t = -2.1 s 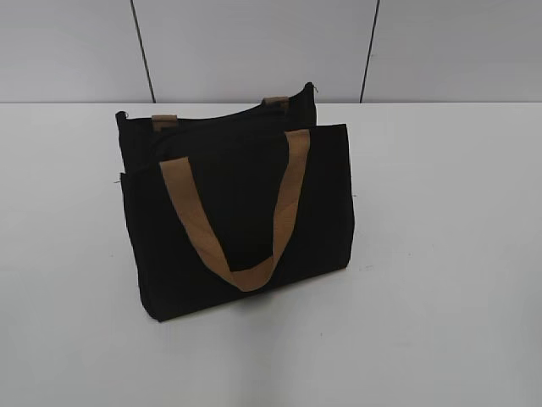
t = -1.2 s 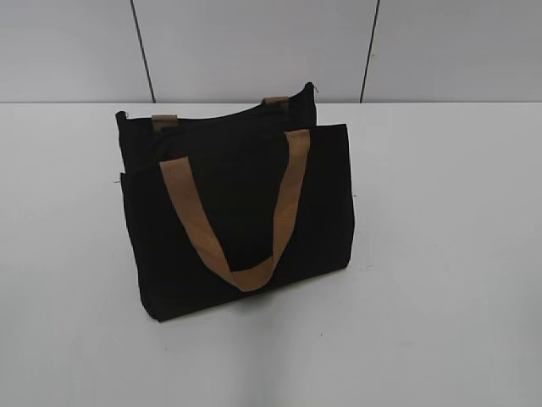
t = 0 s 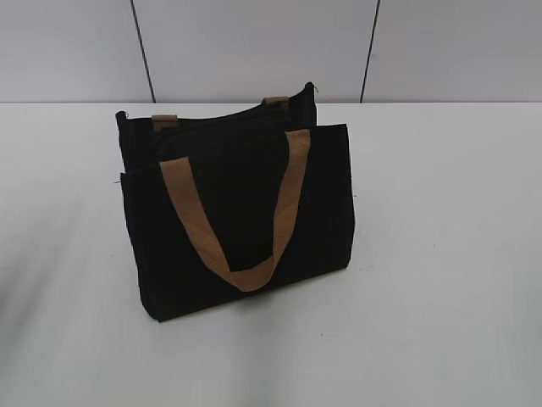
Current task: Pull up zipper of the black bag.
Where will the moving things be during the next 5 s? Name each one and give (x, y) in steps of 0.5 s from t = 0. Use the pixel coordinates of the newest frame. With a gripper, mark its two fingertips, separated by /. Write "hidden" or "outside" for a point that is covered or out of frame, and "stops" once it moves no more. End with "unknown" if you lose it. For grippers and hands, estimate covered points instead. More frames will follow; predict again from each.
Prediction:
metal zipper pull with ring: hidden hidden hidden hidden hidden hidden (118, 165) (119, 162) (121, 157) (124, 141) (126, 136)
robot's left gripper: outside outside/(3, 150) (71, 211)/(91, 217) (108, 231)/(134, 242) (135, 221)/(159, 233) (146, 234)/(153, 239) (149, 226)/(149, 226) (105, 174)/(105, 174) (64, 133)/(65, 133) (48, 82)/(48, 82) (48, 82)/(48, 82)

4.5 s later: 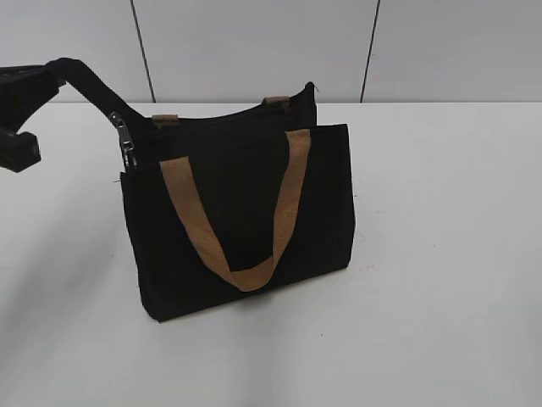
metal zipper pull with ring: (124, 141) (126, 136) (127, 131) (126, 128) (126, 128) (126, 128) (125, 126) (125, 126) (125, 122) stops
robot's left gripper: (48, 81)/(48, 81) (48, 81)/(48, 81) (44, 52)/(44, 52) (44, 59)/(44, 59) (44, 60)/(44, 60) (44, 59)/(44, 59) (44, 58)/(44, 58) (44, 58)/(44, 58) (44, 58)/(44, 58) (44, 59)/(44, 59) (39, 112)/(39, 112)
robot's right gripper: outside outside (419, 222)/(439, 188) (221, 185)/(242, 153) (135, 180)/(157, 149) (130, 175)/(149, 153) (125, 158)/(147, 139) (126, 160)/(148, 145) (128, 150)/(146, 139) (138, 141)/(144, 139) (138, 135)/(138, 135)

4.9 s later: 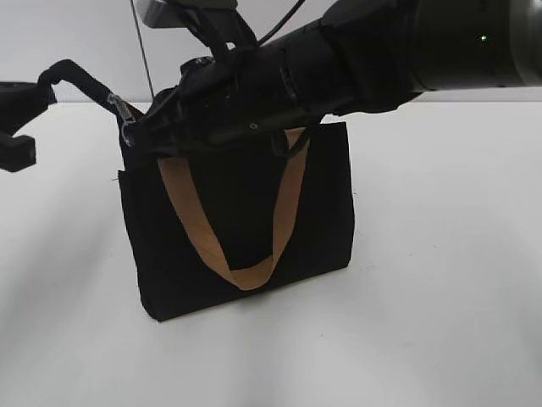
metal zipper pull with ring: (125, 120) (148, 136) (168, 150) (167, 151) (167, 151) (167, 151) (167, 151) (168, 152) (169, 153) (164, 152) (164, 144)
robot's left gripper: (42, 98)/(42, 98) (25, 162)/(25, 162) (25, 163)/(25, 163) (32, 178)/(73, 185) (60, 204)/(81, 211) (91, 224)/(110, 232) (108, 237)/(132, 252) (133, 234)/(155, 251) (139, 218)/(157, 231) (140, 214)/(140, 214) (80, 170)/(80, 171)
robot's right gripper: (139, 135)/(139, 135) (159, 147)/(159, 147) (188, 147)/(188, 147) (186, 147)/(186, 147) stops

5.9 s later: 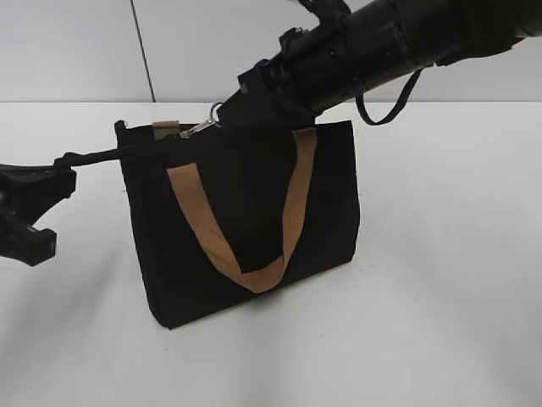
metal zipper pull with ring: (204, 122) (295, 99) (304, 103) (292, 116) stops
robot's left gripper: (66, 178)/(66, 178) (65, 181)/(66, 181) (61, 178)/(65, 180) (20, 180)/(61, 182) outside outside outside stops
robot's right gripper: (229, 116)/(229, 116) (313, 98)/(313, 98) (324, 99)/(329, 99) (349, 89)/(376, 79) (419, 151)/(450, 135) outside outside stops

